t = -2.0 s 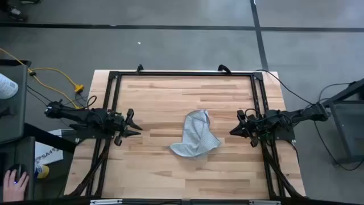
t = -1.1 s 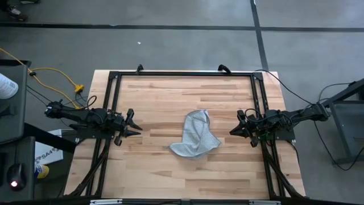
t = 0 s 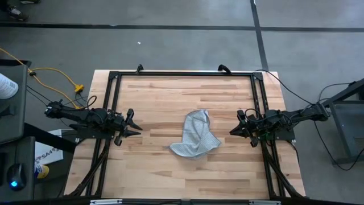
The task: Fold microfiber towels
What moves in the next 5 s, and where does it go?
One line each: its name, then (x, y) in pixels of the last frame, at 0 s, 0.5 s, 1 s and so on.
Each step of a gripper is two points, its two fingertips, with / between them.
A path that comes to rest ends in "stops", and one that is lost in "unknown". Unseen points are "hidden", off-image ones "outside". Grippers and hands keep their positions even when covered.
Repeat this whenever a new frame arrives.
robot's left gripper: (142, 131)/(141, 135) (142, 130)/(141, 134) (142, 125)/(141, 128) (142, 116)/(141, 119) (156, 114)/(156, 118) (168, 132)/(167, 136) (167, 141)/(166, 144) (166, 147)/(166, 147) (167, 149)/(166, 152) stops
robot's right gripper: (230, 133)/(230, 133) (230, 133)/(230, 133) (230, 133)/(230, 132) (236, 119)/(236, 118) (222, 112)/(222, 111) (210, 126)/(209, 125) (210, 139)/(210, 138) (213, 146)/(213, 145) (215, 150)/(215, 147) (220, 148)/(219, 143) (221, 147)/(220, 143)

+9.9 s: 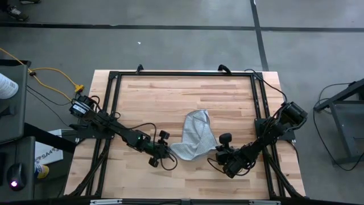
light blue microfiber towel: (196, 137) (196, 137) (196, 137) (196, 137) (196, 137) (196, 137) (196, 137) (196, 136) (195, 133) (195, 128) (195, 121)
robot's left gripper: (171, 150)/(170, 152) (172, 147)/(170, 151) (173, 146)/(171, 149) (172, 144)/(171, 147) (172, 143)/(171, 146) (173, 144)/(172, 147) (173, 146)/(173, 146) (174, 142)/(174, 142) (172, 134)/(172, 134) (171, 121)/(171, 121) (168, 105)/(168, 105)
robot's right gripper: (216, 147)/(216, 147) (216, 147)/(216, 147) (216, 147)/(216, 147) (216, 147)/(216, 147) (216, 147)/(216, 147) (216, 147)/(216, 147) (216, 147)/(216, 147) (213, 140)/(213, 140) (213, 133)/(213, 133) (213, 122)/(213, 122) (217, 107)/(217, 107)

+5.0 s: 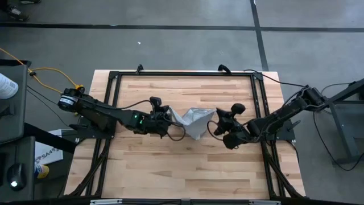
light blue microfiber towel: (195, 121) (195, 114) (195, 107) (195, 92) (195, 80) (195, 74) (194, 73) (192, 69) (193, 74) (192, 92) (192, 101)
robot's left gripper: (168, 105)/(168, 105) (165, 88)/(165, 88) (164, 78)/(164, 78) (160, 64)/(160, 64) (157, 54)/(157, 54) (158, 51)/(158, 51) (157, 51)/(157, 51) (154, 42)/(154, 42) (158, 55)/(158, 55) (159, 89)/(159, 89) (158, 107)/(158, 107)
robot's right gripper: (217, 107)/(217, 107) (220, 93)/(220, 93) (221, 83)/(221, 83) (226, 72)/(226, 72) (226, 61)/(226, 61) (230, 56)/(230, 56) (230, 56)/(230, 56) (229, 51)/(229, 51) (221, 61)/(221, 61) (217, 89)/(217, 89) (214, 114)/(214, 114)

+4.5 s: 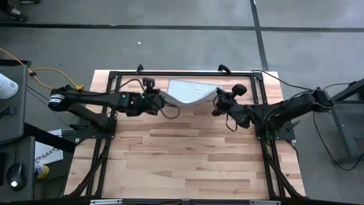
light blue microfiber towel: (192, 92) (192, 101) (192, 109) (192, 117) (193, 119) (193, 122) (194, 124) (195, 126) (195, 128) stops
robot's left gripper: (159, 89)/(159, 89) (158, 107)/(158, 107) (160, 122)/(160, 122) (163, 136)/(163, 136) (163, 141)/(163, 142) (163, 144)/(163, 145) (162, 146)/(162, 148) (162, 148)/(161, 149) (162, 148)/(161, 150) (164, 141)/(164, 143) (165, 132)/(165, 134)
robot's right gripper: (217, 89)/(217, 89) (214, 114)/(214, 114) (215, 132)/(215, 132) (217, 141)/(217, 140) (218, 146)/(218, 146) (219, 149)/(219, 148) (221, 156)/(222, 156) (223, 159)/(223, 158) (223, 161)/(224, 158) (219, 156)/(220, 151) (217, 144)/(218, 139)

